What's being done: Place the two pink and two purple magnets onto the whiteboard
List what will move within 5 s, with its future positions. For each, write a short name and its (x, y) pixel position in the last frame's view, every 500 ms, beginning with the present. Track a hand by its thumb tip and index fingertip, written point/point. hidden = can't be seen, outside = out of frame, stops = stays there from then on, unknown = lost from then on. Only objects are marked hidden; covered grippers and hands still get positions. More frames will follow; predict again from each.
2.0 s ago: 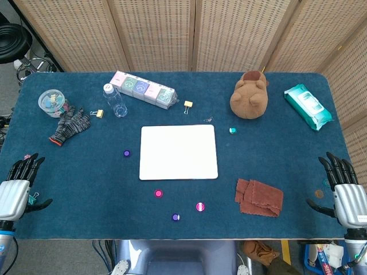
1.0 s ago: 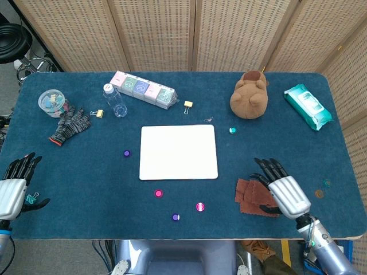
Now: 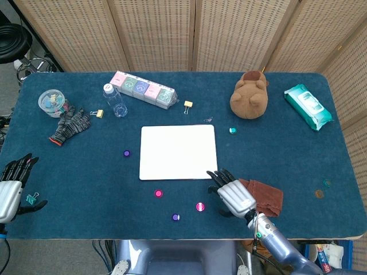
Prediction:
pink magnet: (200, 207) (200, 207) (200, 207) (200, 207) (200, 207) (200, 208) (201, 199) (202, 181) (201, 172) (202, 171) hidden
right robot hand: (220, 211)/(209, 192) (214, 213)/(205, 195) (210, 214)/(202, 198) (207, 214)/(200, 199) (204, 213)/(198, 200) (202, 214)/(198, 203) (203, 205)/(199, 194) (204, 187)/(201, 176) (203, 177)/(198, 165) (204, 175)/(197, 156) (188, 193)/(175, 170)

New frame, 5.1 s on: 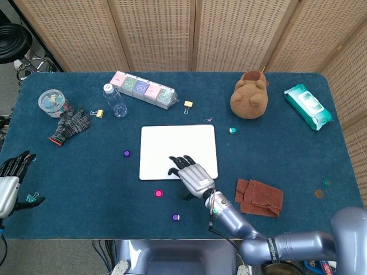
pink magnet: (158, 194) (158, 194) (158, 194) (158, 194) (158, 194) (158, 194) (158, 194) (158, 191) (163, 180) (175, 172) (177, 170)
right robot hand: (183, 198)/(169, 174) (166, 201)/(153, 181) (160, 200)/(148, 183) (160, 200)/(150, 185) (161, 199)/(153, 187) (161, 199)/(155, 189) (161, 199)/(156, 190) (161, 196)/(157, 187) (167, 184)/(163, 174) (178, 176)/(174, 165) (189, 172)/(183, 158)

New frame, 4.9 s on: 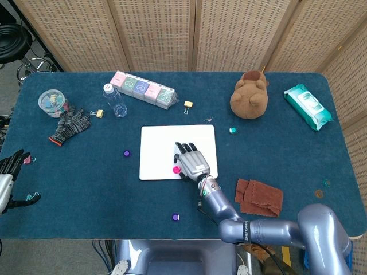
left robot hand: (41, 196)/(30, 153) (45, 198)/(36, 155) (64, 201)/(64, 158) (98, 213)/(117, 178) (128, 222)/(154, 199) (153, 222)/(175, 207) (167, 219)/(185, 211) (174, 218)/(192, 210) stops
right robot hand: (181, 175)/(175, 162) (222, 159)/(216, 143) (289, 163)/(287, 127) (304, 185)/(310, 147) (310, 196)/(319, 156) (310, 195)/(321, 156) (311, 194)/(322, 156) (313, 194)/(325, 155) stops

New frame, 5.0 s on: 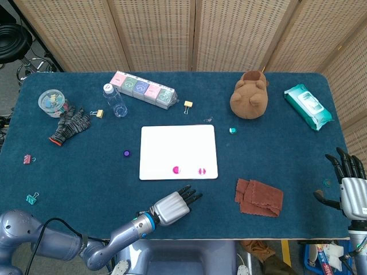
purple magnet: hidden hidden hidden (161, 166) (163, 156) (165, 153) stops
left robot hand: (174, 217)/(190, 210) (171, 212)/(188, 206) (166, 193)/(183, 186) (157, 171)/(166, 162) (159, 162)/(166, 152) (162, 158)/(169, 148) (161, 158)/(172, 143) (143, 157)/(155, 140) (124, 160)/(133, 143) (124, 160)/(129, 146) (124, 159)/(128, 147)

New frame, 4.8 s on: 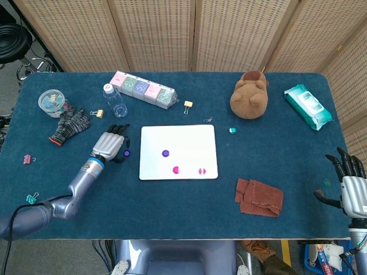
purple magnet: (127, 154) (127, 154) (126, 154) (127, 152) (133, 151) (141, 152) (143, 154) (145, 153) stops
left robot hand: (123, 159)/(128, 146) (124, 159)/(128, 148) (124, 159)/(128, 151) (125, 157)/(129, 149) (130, 157)/(134, 147) (138, 158)/(142, 148) (140, 159)/(144, 150) (142, 158)/(146, 149) (141, 158)/(149, 141) (124, 151)/(131, 119) (75, 172)/(71, 131)

